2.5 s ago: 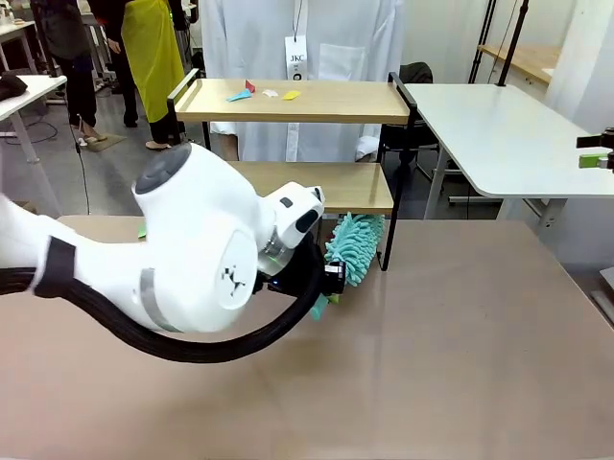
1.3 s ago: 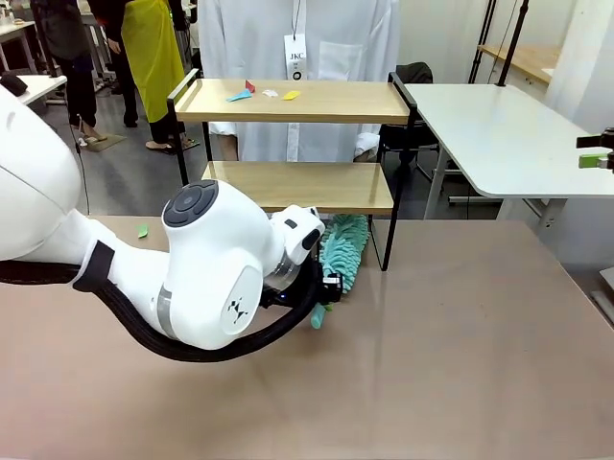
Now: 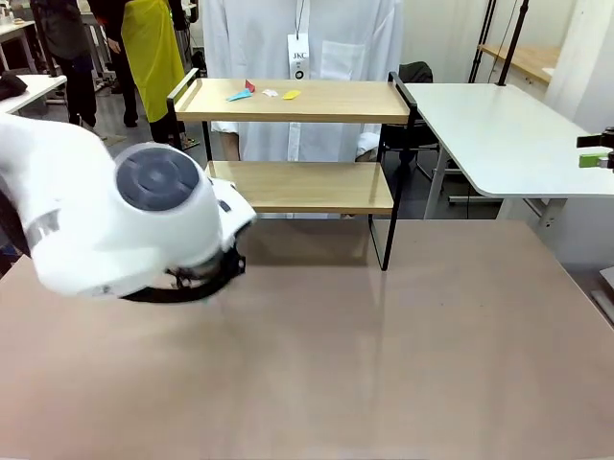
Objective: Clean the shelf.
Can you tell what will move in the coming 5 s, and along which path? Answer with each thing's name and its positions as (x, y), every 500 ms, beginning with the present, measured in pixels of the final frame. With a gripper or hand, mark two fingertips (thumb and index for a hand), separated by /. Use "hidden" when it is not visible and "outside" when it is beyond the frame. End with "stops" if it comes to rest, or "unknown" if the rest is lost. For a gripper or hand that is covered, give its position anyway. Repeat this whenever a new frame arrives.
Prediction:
teal microfiber duster: hidden hidden (260, 241) (293, 254) (271, 269) (188, 307) (135, 287) (128, 285) stops
hand on the right: (345, 201)/(347, 217) (345, 201)/(347, 217) (345, 201)/(347, 217) (345, 201)/(347, 217) (346, 202)/(348, 217) (346, 202)/(349, 218) (345, 201)/(347, 217) (345, 201)/(347, 217) (345, 201)/(347, 217) (309, 146)/(318, 161) (292, 105)/(289, 112)
robot's left gripper: (215, 280)/(208, 279) (218, 297)/(211, 296) (235, 285)/(228, 285) (265, 300)/(260, 298) (210, 292)/(206, 289) (73, 320)/(72, 315) outside/(1, 260) outside stops

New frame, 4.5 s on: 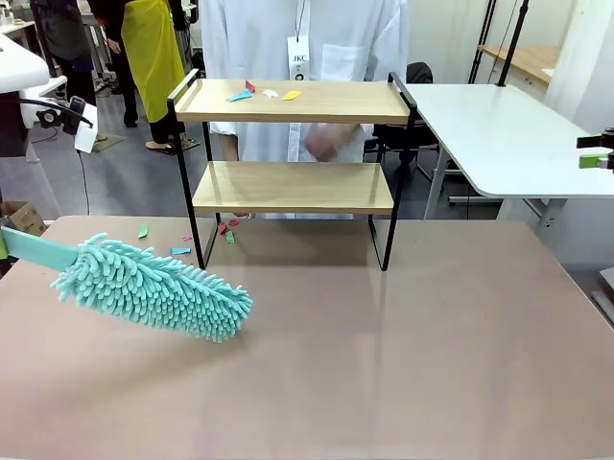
teal microfiber duster: (128, 285) (128, 285) (128, 285) (128, 285) (148, 268) (199, 226) (248, 174) (291, 104) (335, 35) (367, 53) (380, 86)
hand on the left: (246, 201)/(243, 215) (248, 199)/(246, 213) (254, 198)/(252, 213) (263, 198)/(261, 213) (262, 199)/(260, 213) (254, 198)/(251, 212) (248, 198)/(245, 212) stops
hand on the right: (309, 146)/(318, 161) (292, 105)/(289, 112) (282, 80)/(272, 83) (282, 80)/(272, 83) (283, 77)/(273, 79) (288, 70)/(277, 67) (300, 86)/(290, 83) (320, 138)/(315, 144) (340, 191)/(341, 204) (345, 201)/(347, 216) (345, 201)/(347, 216)
robot's left gripper: outside outside outside outside outside (33, 241)/(34, 236) (128, 174)/(128, 172) (264, 72)/(255, 74) (326, 34)/(315, 34) (381, 76)/(371, 77) (386, 108)/(377, 108)

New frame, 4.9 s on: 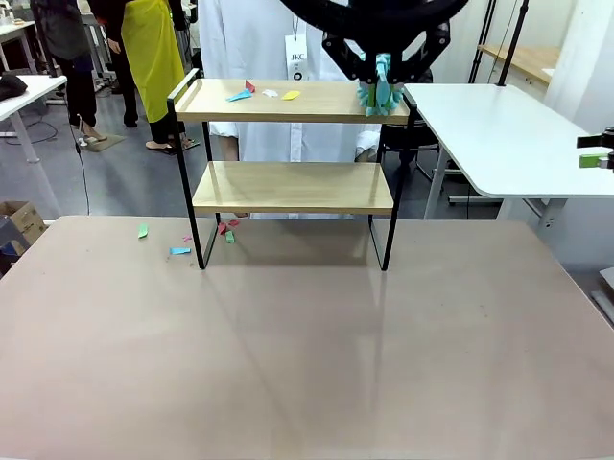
teal microfiber duster: (380, 82) (374, 94) (343, 93) (281, 91) (214, 84) (163, 66) (165, 54) (168, 43) (171, 33) (218, 51) (251, 200)
blue paper scrap: (240, 95) (240, 95) (240, 95) (240, 95) hidden (161, 204) (189, 244) (189, 244) (189, 244) (189, 244) hidden
red paper scrap: (250, 86) (250, 86) (250, 86) (250, 86) hidden (177, 199) (175, 226) stops
yellow paper scrap: (291, 95) (291, 95) (291, 95) hidden hidden (143, 157) (37, 245) hidden hidden hidden hidden
robot's left gripper: (387, 103)/(378, 102) (387, 116)/(378, 116) (344, 126)/(335, 126) (278, 126)/(269, 124) (191, 129)/(182, 125) (131, 90)/(121, 83) (138, 78)/(128, 71) (161, 72)/(151, 66) (102, 70)/(94, 64) (98, 77)/(94, 71) (90, 167)/(93, 160)

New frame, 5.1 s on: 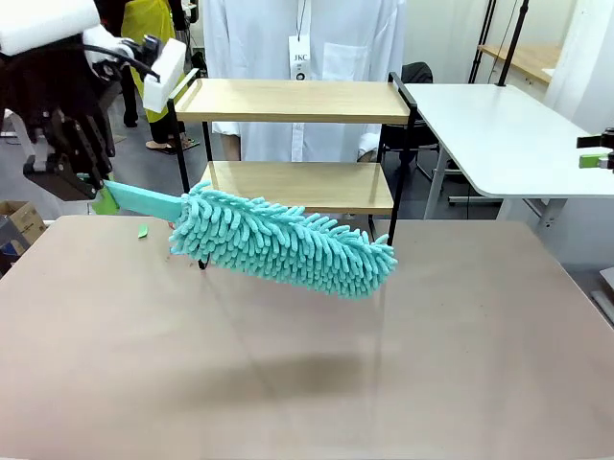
teal microfiber duster: (255, 236) (217, 304) (184, 286) (188, 301) (188, 301) (241, 253) (272, 252) (286, 250) (283, 253) stops
robot's left gripper: (102, 195)/(106, 188) (90, 261)/(94, 255) (66, 257)/(71, 251) (71, 265)/(76, 259) (72, 264)/(77, 258) (116, 249)/(119, 243) (158, 261)/(160, 255) (173, 265)/(175, 259) stops
robot's right gripper: (577, 145)/(580, 161) (577, 145)/(580, 161) (577, 145)/(580, 161) (577, 145)/(580, 161) (577, 144)/(581, 159) (555, 106)/(580, 123) (471, 145)/(496, 164) (440, 159)/(449, 182) (429, 176)/(440, 200) (404, 216)/(417, 244) (387, 233)/(401, 261)

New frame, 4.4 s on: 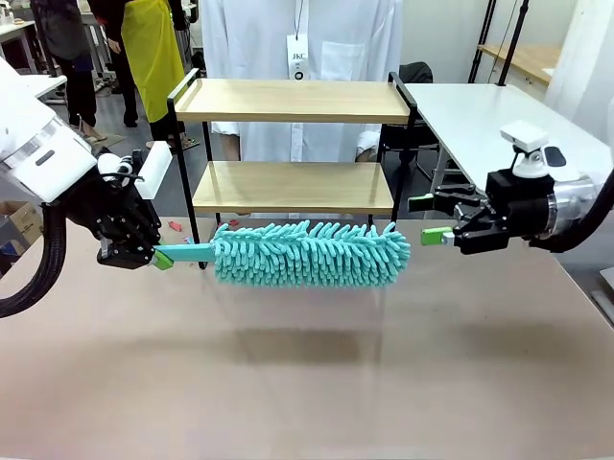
teal microfiber duster: (283, 254) (283, 254) (282, 255) (281, 255) (279, 256) (279, 258) (278, 261) (277, 263) (277, 263) (283, 244) (336, 136)
robot's left gripper: (170, 268)/(172, 262) (170, 268)/(172, 262) (170, 268)/(172, 262) (170, 268)/(172, 262) (168, 268)/(170, 262) (169, 269)/(171, 263) (160, 281)/(173, 249) (159, 268)/(173, 226) (89, 232)/(106, 189) (45, 236)/(66, 193) (50, 235)/(69, 192)
robot's right gripper: (407, 211)/(420, 238) (390, 230)/(404, 258) (373, 238)/(387, 266) (346, 243)/(361, 271) (341, 256)/(346, 267) (341, 262)/(345, 271) (341, 262)/(343, 267) (342, 263)/(344, 268) (342, 263)/(344, 268) (343, 261)/(345, 266) (397, 162)/(398, 167)

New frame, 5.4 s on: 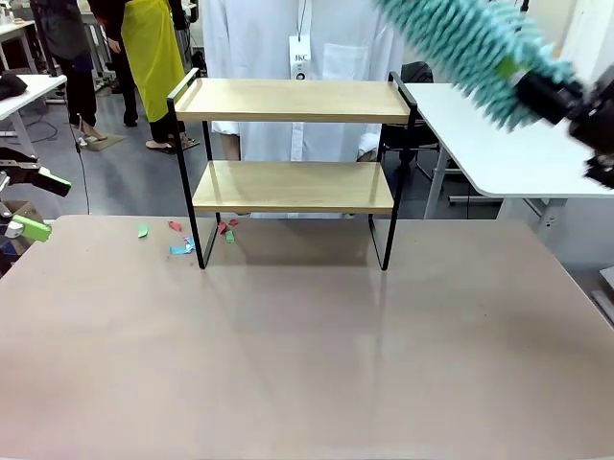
teal microfiber duster: (443, 27) (550, 22) (527, 103) (508, 158) (508, 160) (508, 160) (508, 160) (508, 160) (505, 160) (501, 159) (500, 156)
hand on the right: (345, 201)/(347, 217) (345, 201)/(347, 217) (345, 201)/(347, 217) (345, 201)/(347, 217) (348, 200)/(350, 215) (379, 178)/(378, 196) (461, 110)/(447, 139) (460, 115)/(448, 133) stops
robot's right gripper: (504, 51)/(503, 54) (608, 28)/(601, 28) (561, 116)/(555, 116) (528, 172)/(522, 171) (527, 170)/(521, 169) (527, 170)/(521, 169) (527, 170)/(521, 169) (527, 170)/(521, 169) (541, 168)/(517, 164) (609, 108)/(578, 91) outside

